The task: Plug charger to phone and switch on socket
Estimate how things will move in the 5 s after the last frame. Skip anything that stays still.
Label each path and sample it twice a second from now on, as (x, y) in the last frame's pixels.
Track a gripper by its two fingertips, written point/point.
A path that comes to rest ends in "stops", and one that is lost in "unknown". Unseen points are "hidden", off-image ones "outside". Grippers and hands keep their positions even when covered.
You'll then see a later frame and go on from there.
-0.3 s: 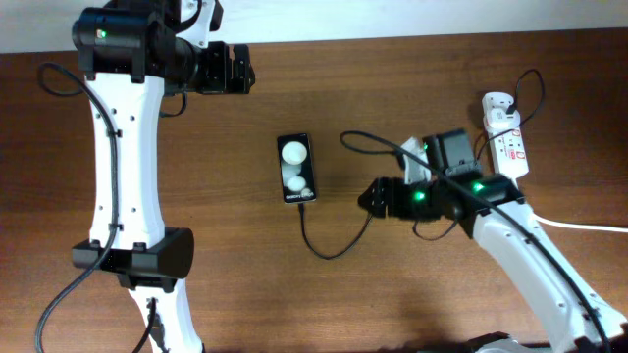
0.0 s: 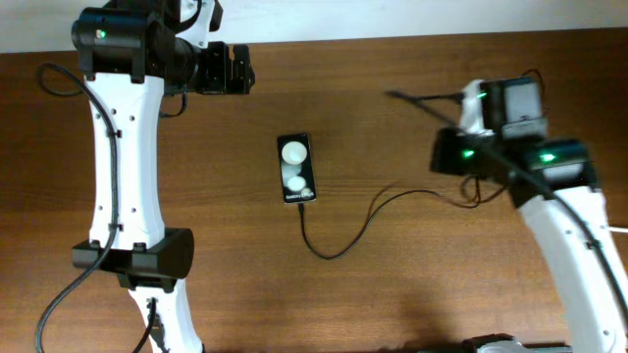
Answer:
robot's right gripper: (437, 150)/(437, 150) (540, 115)/(540, 116) (542, 120)/(542, 120) (526, 126)/(526, 126) (518, 130)/(518, 130) (516, 130)/(516, 130) (513, 130)/(513, 130) (510, 143)/(510, 143) (573, 111)/(576, 113) (467, 172)/(519, 168) (464, 163)/(527, 159)

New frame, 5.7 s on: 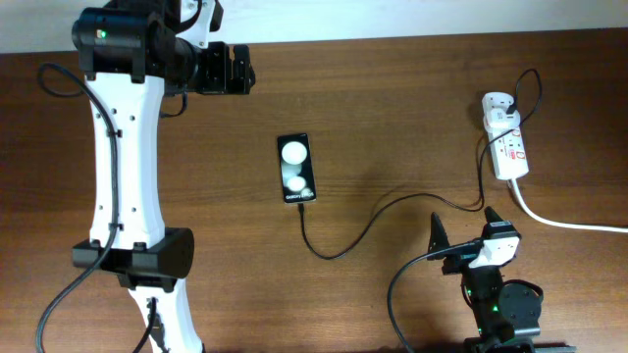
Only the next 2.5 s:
robot's left gripper: (203, 82)/(254, 79) (203, 82)/(254, 79) (205, 122)/(254, 133) (172, 208)/(225, 219) (172, 218)/(225, 229) (172, 218)/(225, 229)

